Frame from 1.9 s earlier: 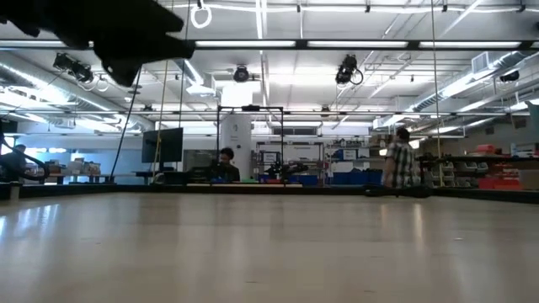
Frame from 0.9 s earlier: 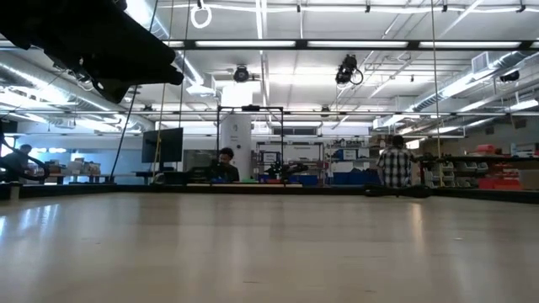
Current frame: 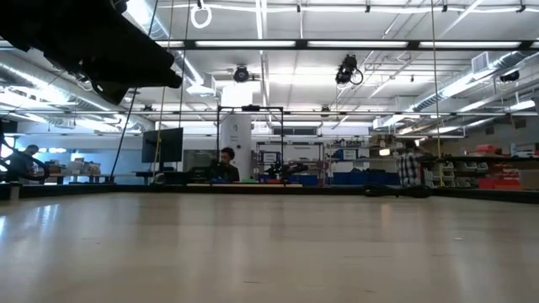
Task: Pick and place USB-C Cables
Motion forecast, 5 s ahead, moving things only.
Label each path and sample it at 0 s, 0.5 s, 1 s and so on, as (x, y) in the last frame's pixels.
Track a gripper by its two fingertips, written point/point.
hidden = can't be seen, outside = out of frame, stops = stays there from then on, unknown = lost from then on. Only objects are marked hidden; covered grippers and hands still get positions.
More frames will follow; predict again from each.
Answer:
black bundled USB-C cable: (398, 191) (398, 191) (398, 191) (398, 191) (398, 191) (398, 191) (398, 191) (398, 191) (383, 191) stops
robot's left gripper: (180, 81)/(175, 65) (179, 84)/(174, 68) (180, 84)/(175, 68) (179, 85)/(174, 69) (183, 86)/(179, 71) (184, 84)/(180, 69) (182, 83)/(178, 69) (180, 83)/(175, 68) (179, 83)/(173, 68) (168, 79)/(160, 64) (163, 63)/(153, 44)
robot's right gripper: outside outside (417, 60)/(417, 60) (379, 151)/(388, 148) (382, 168)/(393, 163) (358, 153)/(365, 150) (358, 174)/(362, 167) (372, 186)/(369, 179) (358, 184)/(358, 184) (327, 85)/(327, 85) (364, 88)/(364, 88)

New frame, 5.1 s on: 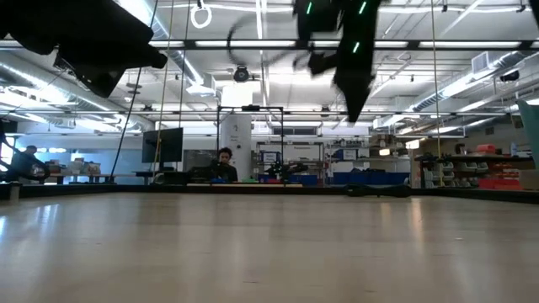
black bundled USB-C cable: (379, 191) (379, 191) (368, 187) (341, 178) (339, 114) hidden hidden hidden hidden hidden hidden
robot's left gripper: (163, 60)/(153, 40) (163, 63)/(153, 45) (163, 65)/(153, 46) (162, 67)/(152, 49) (159, 73)/(149, 56) (160, 72)/(150, 54) (164, 65)/(155, 46) (171, 62)/(164, 43) (173, 56)/(165, 36) (175, 46)/(168, 24) (175, 44)/(168, 23)
robot's right gripper: (351, 120)/(352, 120) (347, 190)/(353, 184) (335, 188)/(337, 187) (319, 177)/(319, 177) (285, 99)/(285, 99) outside outside outside outside outside outside

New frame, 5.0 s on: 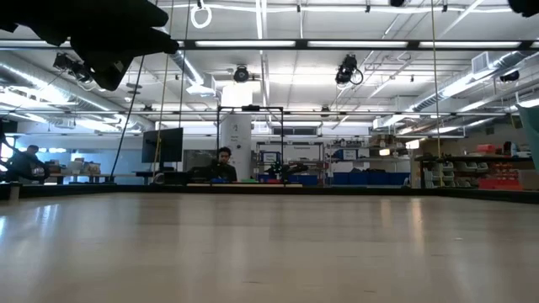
robot's left gripper: (175, 44)/(168, 23) (175, 46)/(168, 25) (182, 50)/(177, 30) (185, 55)/(181, 35) (194, 49)/(193, 46) (154, 63)/(154, 63) (116, 21)/(115, 20) (147, 88)/(146, 86) stops
robot's right gripper: outside (426, 3)/(426, 3) (426, 43)/(426, 43) (413, 82)/(412, 84) (413, 81)/(412, 83) (413, 79)/(412, 81) stops

